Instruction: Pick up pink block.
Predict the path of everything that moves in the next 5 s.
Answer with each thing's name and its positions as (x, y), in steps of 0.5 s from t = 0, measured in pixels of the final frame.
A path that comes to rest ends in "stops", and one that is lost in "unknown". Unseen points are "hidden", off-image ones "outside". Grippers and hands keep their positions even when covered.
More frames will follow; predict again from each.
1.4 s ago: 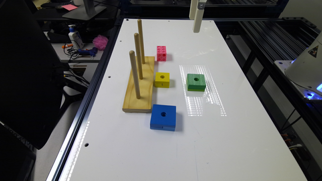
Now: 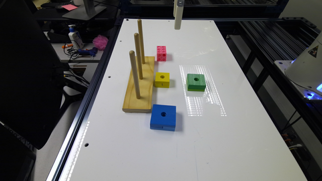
gripper: (176, 25) (173, 20) (174, 16) (173, 14) (170, 26) (168, 34) (167, 40) (166, 46) (166, 57) (162, 57) (162, 59)

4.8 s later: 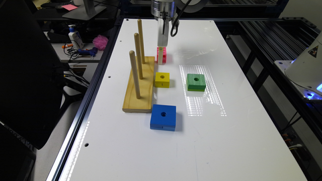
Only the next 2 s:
pink toy block: (162, 55) (162, 55) (162, 48) (162, 38) (163, 29)
gripper: (162, 59) (162, 59) (162, 55) (162, 41) (162, 33)

